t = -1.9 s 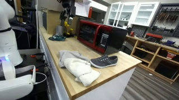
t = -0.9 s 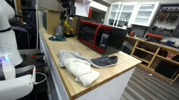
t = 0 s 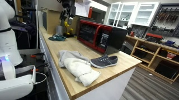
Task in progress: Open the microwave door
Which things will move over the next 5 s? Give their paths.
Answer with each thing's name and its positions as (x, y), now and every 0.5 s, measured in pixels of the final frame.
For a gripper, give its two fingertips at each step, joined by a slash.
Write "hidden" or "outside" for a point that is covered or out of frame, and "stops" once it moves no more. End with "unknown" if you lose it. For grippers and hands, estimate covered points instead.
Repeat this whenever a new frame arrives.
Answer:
gripper: (70, 25)/(63, 26) (69, 25)/(63, 26) (63, 26)/(58, 28) (63, 24)/(59, 26) (73, 26)/(69, 28) (88, 29)/(83, 30) (99, 31)/(93, 31) (99, 32)/(93, 32) (99, 34)/(93, 33) (98, 34)/(92, 33) (102, 35)/(95, 35)

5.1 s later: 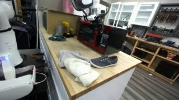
red microwave door: (89, 34) (89, 34) (89, 34) (89, 34) (88, 34) (87, 34) (85, 34) (83, 33) stops
gripper: (101, 35)/(94, 34) (99, 34)/(92, 33) (98, 36)/(96, 35) (98, 36)/(96, 35) (98, 35)/(95, 35) (91, 36)/(88, 36) (86, 36)/(79, 35) (81, 30)/(72, 28) (81, 18)/(70, 15) (91, 11)/(81, 10) (98, 24)/(92, 22)

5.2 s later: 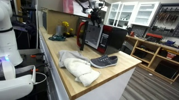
red microwave door: (82, 33) (80, 33) (79, 33) (77, 32) (72, 31) (68, 29) (65, 28) stops
gripper: (99, 27)/(94, 25) (93, 25)/(92, 24) (88, 27)/(88, 27) (82, 27)/(82, 27) (78, 24)/(78, 24) (73, 22)/(73, 22) (72, 21)/(72, 21) (73, 20)/(73, 20) (81, 20)/(79, 19) (91, 21)/(84, 21) (91, 22)/(84, 22)

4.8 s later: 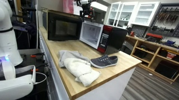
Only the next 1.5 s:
gripper: (91, 22)/(84, 22) (93, 20)/(87, 20) (89, 21)/(84, 20) (88, 21)/(83, 21)

